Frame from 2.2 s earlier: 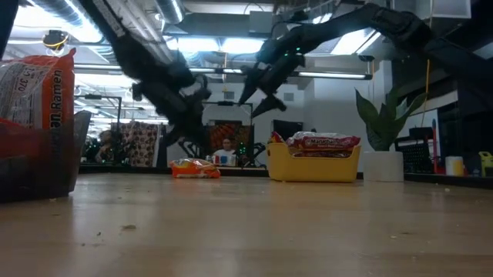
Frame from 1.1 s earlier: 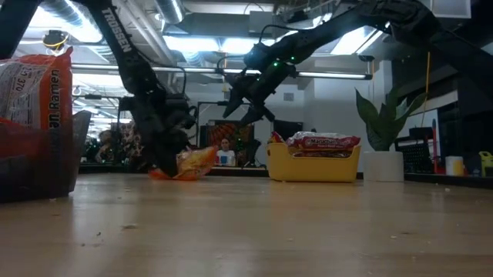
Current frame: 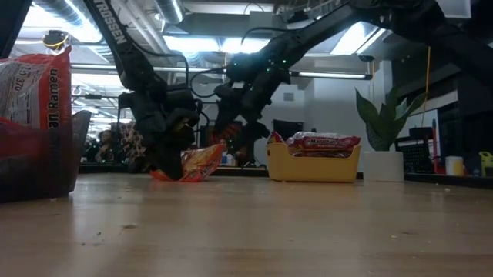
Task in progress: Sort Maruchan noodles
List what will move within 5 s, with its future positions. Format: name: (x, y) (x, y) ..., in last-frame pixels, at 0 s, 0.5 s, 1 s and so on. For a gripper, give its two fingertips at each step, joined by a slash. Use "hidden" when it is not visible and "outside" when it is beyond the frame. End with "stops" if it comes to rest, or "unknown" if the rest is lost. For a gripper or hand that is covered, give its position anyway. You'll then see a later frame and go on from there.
orange ramen packet: (190, 164) (192, 163) (193, 162) (194, 161) (186, 157) (154, 98) hidden hidden (19, 35) (11, 21) (12, 43)
robot's left gripper: (170, 190)/(170, 190) (166, 193)/(166, 193) (164, 195)/(164, 195) (167, 195)/(167, 195) (145, 178)/(145, 177) (111, 125)/(114, 121) (108, 81)/(110, 77) (104, 68)/(106, 64) stops
robot's right gripper: (214, 137)/(231, 151) (205, 139)/(225, 151) (204, 152)/(226, 166) (195, 165)/(213, 178) (183, 153)/(190, 160) (182, 101)/(188, 109) outside outside outside outside outside/(11, 50)

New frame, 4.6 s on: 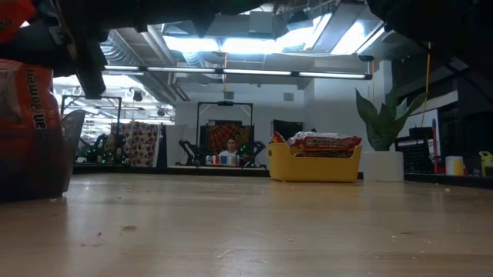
orange ramen packet: (9, 17) (13, 50) (16, 83) (19, 109) stops
robot's left gripper: (104, 69)/(105, 65) (103, 66)/(104, 62) (134, 5)/outside outside outside (129, 38)/(127, 34) (117, 25)/(113, 20) (115, 30)/(112, 25) (122, 47)/(119, 43) (121, 69)/(118, 65) (132, 89)/(131, 85)
robot's right gripper: outside outside/(28, 43) outside outside outside outside/(358, 11) outside outside outside (381, 67)/(376, 89) (381, 70)/(375, 90)

